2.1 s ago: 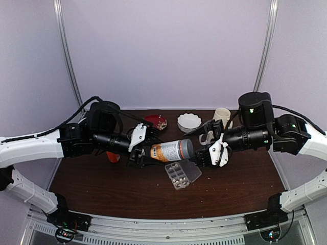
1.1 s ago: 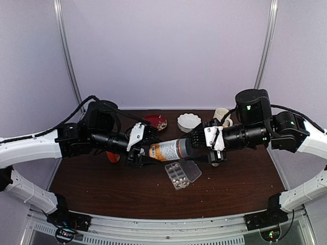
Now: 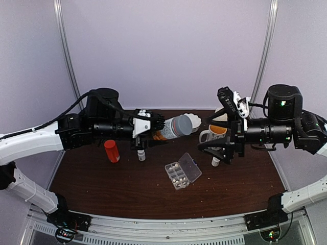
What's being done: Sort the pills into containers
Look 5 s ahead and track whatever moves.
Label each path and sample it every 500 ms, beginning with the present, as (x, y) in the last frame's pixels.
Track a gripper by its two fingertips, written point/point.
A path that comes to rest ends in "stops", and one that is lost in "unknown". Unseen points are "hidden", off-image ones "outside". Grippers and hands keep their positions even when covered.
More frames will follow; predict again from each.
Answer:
grey-capped pill bottle with orange label: (172, 128) (174, 132) (175, 131) (176, 127) (175, 127) (175, 125) (185, 126) (221, 136) (237, 150) (235, 155) (234, 158)
robot's left gripper: (167, 124)/(168, 141) (169, 134)/(169, 151) (175, 130)/(174, 148) (176, 130)/(174, 147) (176, 130)/(174, 148) (175, 128)/(174, 145) (171, 119)/(175, 148) (144, 118)/(158, 137) (126, 122)/(144, 130) (127, 130)/(145, 138) (129, 133)/(147, 141)
robot's right gripper: (198, 147)/(205, 121) (188, 154)/(188, 120) (178, 145)/(182, 113) (180, 133)/(184, 106) (177, 130)/(180, 110) (173, 126)/(178, 108) (183, 121)/(190, 107) (220, 132)/(229, 126) (236, 143)/(246, 142) (234, 147)/(244, 148) (230, 149)/(244, 150)

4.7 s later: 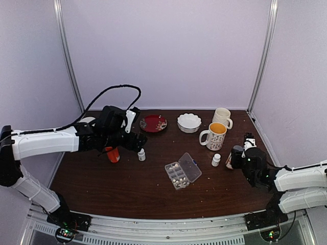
small white pill bottle: (142, 155) (142, 155) (142, 155) (142, 155) (142, 155) (142, 155) (143, 150) (157, 127) (168, 108) (170, 110) (171, 113)
small white bottle cap: (141, 151) (141, 151) (141, 151) hidden hidden hidden hidden (156, 111) (161, 103) (163, 105) (164, 107)
robot's left gripper: (128, 131)/(146, 140) (129, 135)/(147, 143) (130, 141)/(144, 146) (134, 145)/(146, 150) (135, 150)/(144, 154) (137, 150)/(144, 153) (138, 151)/(143, 153) (149, 135)/(153, 136) (162, 105)/(163, 106) (167, 109)/(166, 110) (165, 110)/(164, 111)
robot's right gripper: (233, 149)/(243, 150) (230, 145)/(246, 146) (232, 135)/(252, 135) (229, 145)/(245, 143) (228, 145)/(245, 143) (228, 144)/(244, 142) (227, 144)/(244, 142) (212, 146)/(223, 141) (188, 130)/(193, 121) (175, 116)/(178, 112) (172, 118)/(175, 113)

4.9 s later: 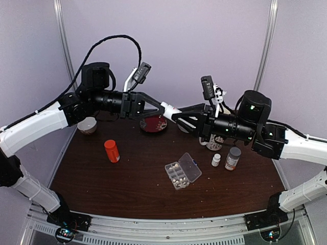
small white pill bottle: (171, 112) (173, 120) (178, 122) (177, 127) (172, 133) (166, 137) (165, 137) (168, 129) (174, 123) (180, 127) (185, 144)
small white bottle cap: (163, 106) (165, 117) (170, 118) (169, 123) (163, 130) (158, 134) (156, 134) (159, 125) (160, 111) (157, 100) (149, 109)
robot's left gripper: (165, 109)/(165, 110) (166, 120)/(167, 116) (163, 117)/(167, 105) (141, 91)/(138, 113) (156, 119)/(147, 149) (160, 122)/(152, 146) (160, 131)/(156, 141) (161, 127)/(158, 138) (163, 113)/(164, 119) (159, 97)/(161, 99) (144, 109)/(147, 112)
robot's right gripper: (172, 117)/(175, 113) (174, 127)/(179, 117) (178, 128)/(183, 118) (182, 133)/(185, 126) (175, 139)/(177, 132) (170, 143)/(172, 136) (168, 144)/(170, 137) (170, 140)/(172, 131) (174, 123)/(178, 113) (180, 132)/(185, 123) (185, 155)/(189, 148)

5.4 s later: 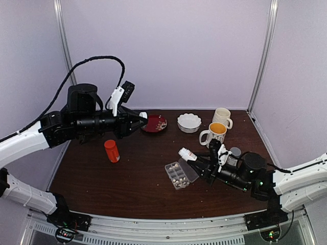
small white pill bottle: (188, 156) (189, 166) (190, 170) (188, 171) (186, 173) (186, 174) stops
small white bottle cap: (143, 116) (143, 127) (142, 133) (142, 138) (143, 142) (144, 144) stops
robot's left gripper: (143, 117)/(147, 121) (142, 129)/(146, 132) (141, 135)/(145, 138) (141, 137)/(145, 140) (142, 142)/(146, 146) (142, 145)/(146, 148) stops
robot's right gripper: (189, 161)/(193, 155) (189, 172)/(194, 167) (190, 175)/(195, 172) (186, 175)/(192, 172) (185, 177)/(191, 174) stops

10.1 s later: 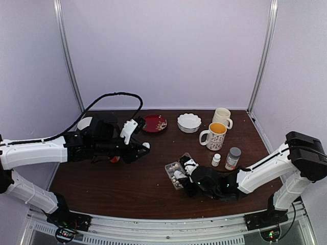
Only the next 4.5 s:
small white pill bottle: (181, 176) (183, 174) (192, 153) (193, 135) (182, 132) (171, 128) (166, 127) (164, 126) (162, 133) (162, 134)
small white bottle cap: (146, 146) (146, 146) (148, 137) (150, 127) (151, 123) (152, 118) (152, 118) (151, 118) (151, 127) (153, 127)
robot's left gripper: (145, 147)/(148, 150) (145, 147)/(148, 150) (145, 144)/(149, 148) (147, 119)/(151, 122) (154, 115)/(153, 117) (155, 121)/(153, 123) (154, 122)/(152, 123) (155, 125)/(152, 127) (152, 132)/(152, 134) (152, 133)/(154, 134)
robot's right gripper: (180, 180)/(185, 176) (180, 178)/(186, 175) (188, 163)/(194, 159) (223, 112)/(229, 107) (191, 126)/(196, 116) (174, 134)/(178, 123) (167, 135)/(170, 124) (164, 135)/(168, 124) (160, 141)/(163, 130) (161, 141)/(164, 131)

